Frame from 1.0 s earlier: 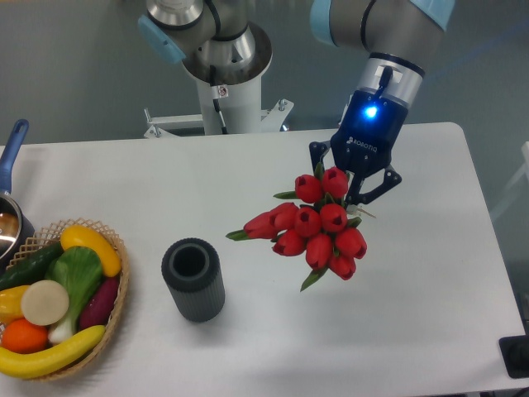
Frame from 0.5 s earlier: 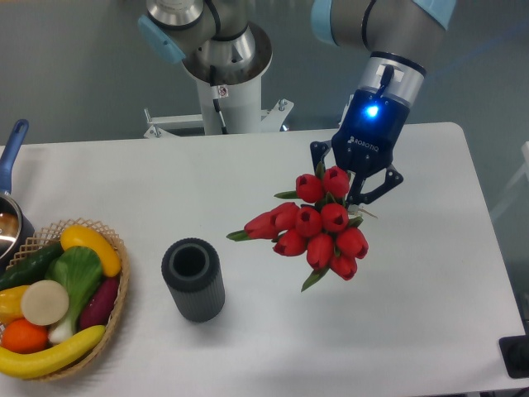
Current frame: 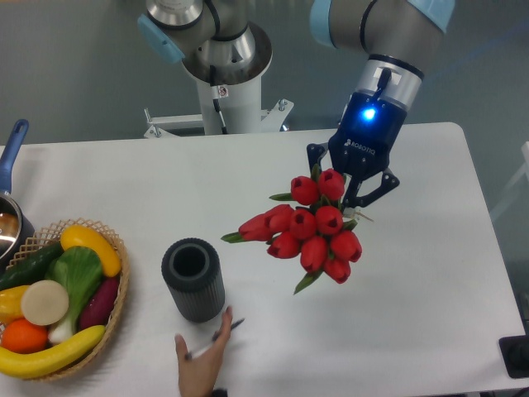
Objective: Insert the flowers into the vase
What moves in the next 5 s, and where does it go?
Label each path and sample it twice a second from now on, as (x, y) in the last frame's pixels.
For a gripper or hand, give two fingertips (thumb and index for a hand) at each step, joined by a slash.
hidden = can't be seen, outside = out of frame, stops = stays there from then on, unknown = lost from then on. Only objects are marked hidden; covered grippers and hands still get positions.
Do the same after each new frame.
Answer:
red tulip bouquet: (309, 227) (283, 212) (260, 200) (205, 179) (161, 168) (147, 182) (152, 194) (164, 216) (169, 228) (170, 235) (172, 240)
dark grey ribbed vase: (193, 280) (196, 270) (202, 265) stops
human hand: (179, 337)/(229, 309) (184, 304)/(228, 281) (181, 332)/(224, 308) outside outside outside outside outside outside outside outside
gripper: (335, 226)/(322, 221) (308, 226)/(295, 219) (291, 220)/(279, 212) (231, 208)/(220, 198) (175, 200)/(167, 189) (170, 214)/(162, 202) (172, 219)/(164, 208) (181, 233)/(173, 222) (187, 247)/(179, 236) (184, 247)/(176, 237) (188, 255)/(180, 244)

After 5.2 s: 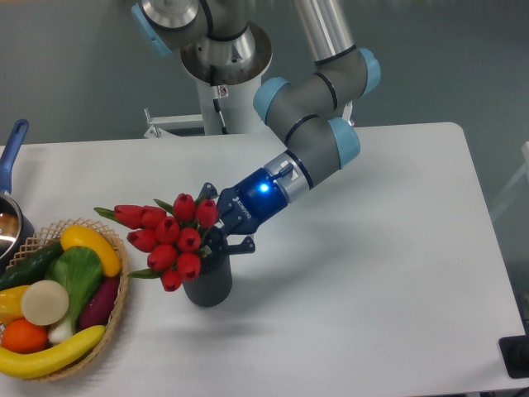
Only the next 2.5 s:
red tulip bouquet: (174, 243) (183, 240) (193, 237) (200, 235) stops
gripper: (189, 256)/(180, 243) (200, 261)/(184, 239) (216, 265)/(185, 223) (230, 253)/(197, 216) (328, 217)/(283, 193) (417, 177)/(362, 166)

